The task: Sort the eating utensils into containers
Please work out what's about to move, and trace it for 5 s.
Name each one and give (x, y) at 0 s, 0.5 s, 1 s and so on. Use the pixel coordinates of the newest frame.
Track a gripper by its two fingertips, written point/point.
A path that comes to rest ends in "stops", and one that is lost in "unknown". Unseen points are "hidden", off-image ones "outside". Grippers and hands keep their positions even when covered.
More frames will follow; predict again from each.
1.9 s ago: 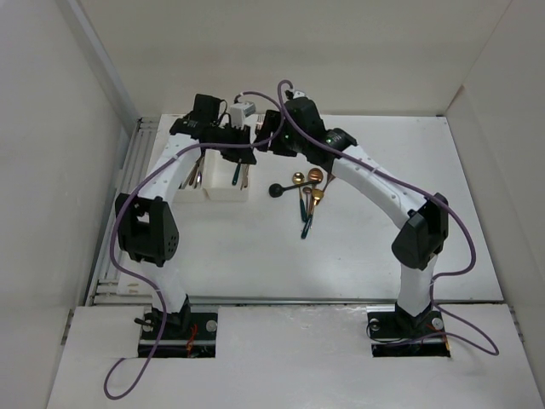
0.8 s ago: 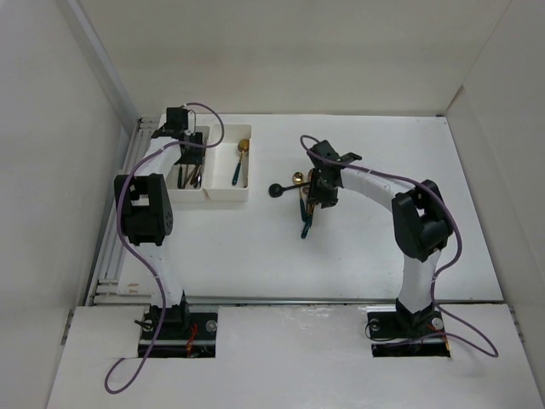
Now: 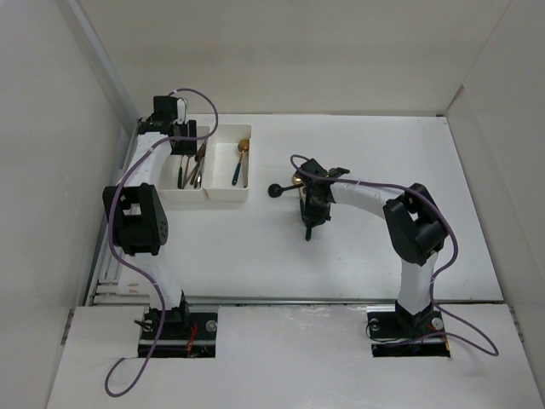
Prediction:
gold spoon with green handle: (311, 216) (313, 202) (247, 124) (237, 160) (227, 168) stops
dark brown wooden spoon: hidden hidden (327, 186) (327, 186) (327, 186) (327, 186) (328, 187) (329, 164) (267, 140) (262, 144) (240, 142)
robot's left gripper: (172, 152)/(191, 152) (170, 150)/(190, 151) (157, 150)/(179, 150) (155, 149)/(178, 148) (161, 149)/(183, 148) (162, 149)/(185, 148) (159, 149)/(182, 149) (192, 141)/(213, 144) (258, 150)/(272, 159) (259, 157)/(261, 158) (247, 157)/(248, 157)
robot's right gripper: (309, 225)/(311, 225) (315, 210)/(318, 210) (245, 134)/(248, 134) (224, 150)/(240, 152) (308, 135)/(324, 141) (323, 178)/(336, 181) (331, 184)/(331, 184) (335, 162)/(335, 162) (267, 133)/(267, 133) (261, 141)/(261, 141) (249, 142)/(249, 142)

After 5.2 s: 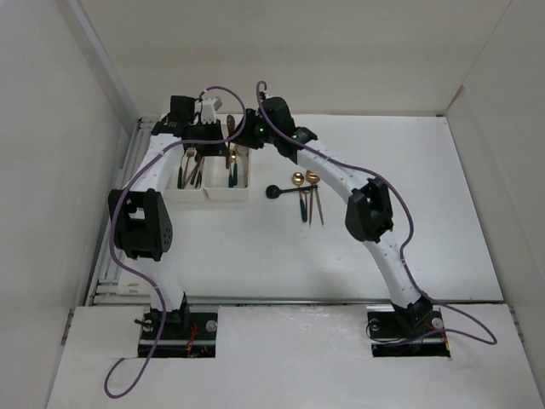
dark brown wooden spoon: (229, 141) (225, 167) (219, 170) stops
black round spoon: (291, 190) (291, 190) (291, 190) (291, 190) (292, 187) (287, 153) (268, 144) (249, 157) (237, 159) (225, 169) (226, 170)
robot's left gripper: (229, 154)/(230, 154) (216, 159)/(234, 159) (183, 126)/(205, 127) (178, 137)/(199, 137) (178, 137)/(200, 137) (222, 143)/(239, 150) (252, 155)/(266, 162) (253, 164)/(255, 165) (233, 155)/(234, 155) (219, 160)/(237, 162) (192, 130)/(215, 131)
robot's right gripper: (227, 139)/(232, 141) (238, 133)/(256, 138) (281, 174)/(299, 166) (268, 197)/(282, 184) (269, 196)/(278, 188) (280, 108)/(292, 113) (255, 136)/(261, 148) (249, 126)/(252, 139) (262, 119)/(275, 138) (314, 170)/(320, 172) (315, 197)/(320, 198)

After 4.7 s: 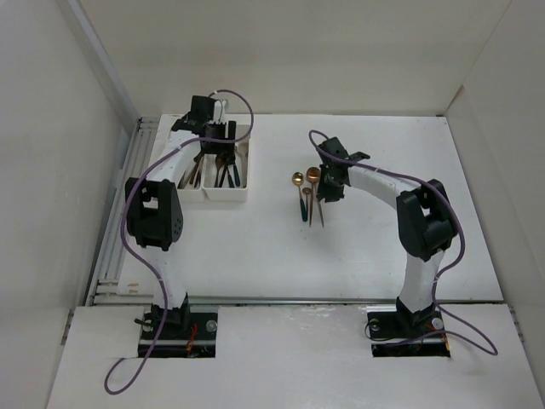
gold spoon with green handle: (301, 197) (301, 197) (301, 197) (301, 197) (301, 197) (299, 197) (291, 192) (262, 179) (234, 166) stops
large copper spoon: (312, 196) (312, 196) (314, 196) (314, 196) (314, 196) (314, 196) (333, 197) (337, 198) stops
long silver spoon: (318, 198) (318, 198) (318, 198) (318, 198) (318, 198) (318, 198) (336, 199) (339, 199) stops
small copper spoon: (307, 203) (307, 203) (307, 203) (307, 203) (307, 203) (307, 203) (317, 209) stops
robot's left gripper: (212, 151)/(233, 153) (182, 128)/(206, 128) (190, 134)/(214, 135) (242, 144)/(261, 148) (297, 201)/(311, 210) (294, 206)/(304, 212) (287, 201)/(290, 202) (249, 128)/(252, 129) (223, 153)/(246, 159) (322, 158)/(333, 178) (333, 194)/(339, 208)
robot's right gripper: (320, 199)/(325, 200) (309, 199)/(315, 200) (306, 200)/(311, 201) (329, 177)/(337, 180) (380, 169)/(397, 180) (385, 171)/(403, 181) (386, 169)/(402, 179) (383, 168)/(400, 178) (382, 168)/(400, 178) (377, 166)/(395, 175) (418, 152)/(434, 167)

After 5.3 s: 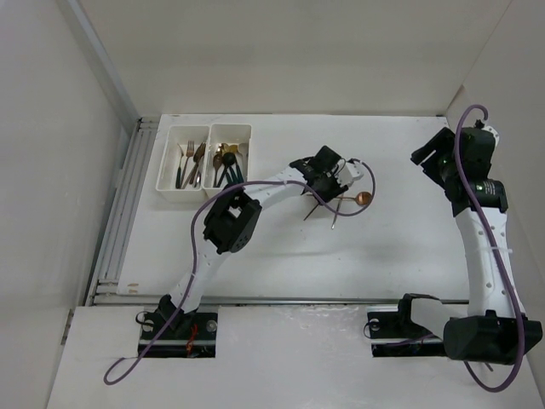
large copper spoon: (341, 199) (348, 204) (331, 172) (282, 138) (241, 161) stops
long silver spoon: (341, 199) (345, 200) (345, 200) (345, 200) (345, 200) (345, 200) (345, 200) (347, 201) (350, 198) hidden (231, 164)
robot's left gripper: (325, 192)/(330, 201) (342, 208)/(342, 210) (334, 190)/(335, 192) (249, 118)/(251, 118) (221, 152)/(249, 153) (321, 145)/(348, 158) (328, 198)/(348, 210) (340, 200)/(351, 208) (350, 202)/(352, 203) (295, 116)/(297, 117) (226, 160)/(228, 160)
robot's right gripper: (415, 152)/(432, 167) (411, 153)/(427, 167) (409, 154)/(425, 168) (406, 161)/(422, 174) (404, 164)/(420, 177) (409, 164)/(426, 180) (421, 167)/(438, 184) (422, 167)/(439, 184) (422, 167)/(439, 184) (420, 167)/(438, 183) (414, 169)/(432, 185)

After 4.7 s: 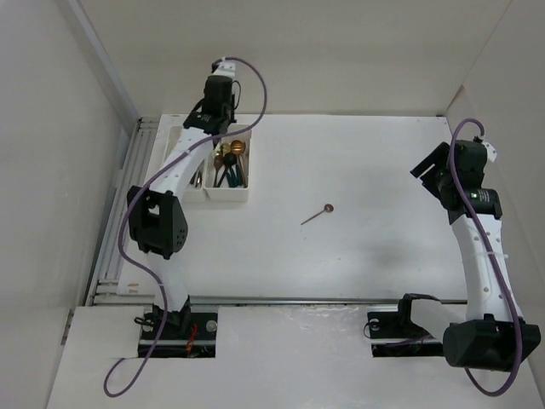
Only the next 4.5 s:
small copper spoon: (318, 214) (318, 214) (318, 214) (318, 214) (319, 215) (261, 145) (236, 157) (232, 166) stops
robot's left gripper: (224, 112)/(227, 113) (220, 156)/(238, 159) (277, 138)/(298, 155) (310, 200)/(320, 219) (319, 215)/(320, 217) (268, 137)/(270, 137) (227, 146)/(251, 151) (180, 104)/(212, 108) (44, 148)/(83, 145) (59, 214)/(97, 198)
robot's right gripper: (417, 168)/(435, 184) (414, 169)/(432, 185) (412, 169)/(430, 185) (411, 168)/(430, 184) (412, 169)/(431, 184) (412, 169)/(431, 184) (411, 170)/(430, 185) (412, 167)/(432, 183) (408, 147)/(432, 165) (399, 143)/(421, 160)

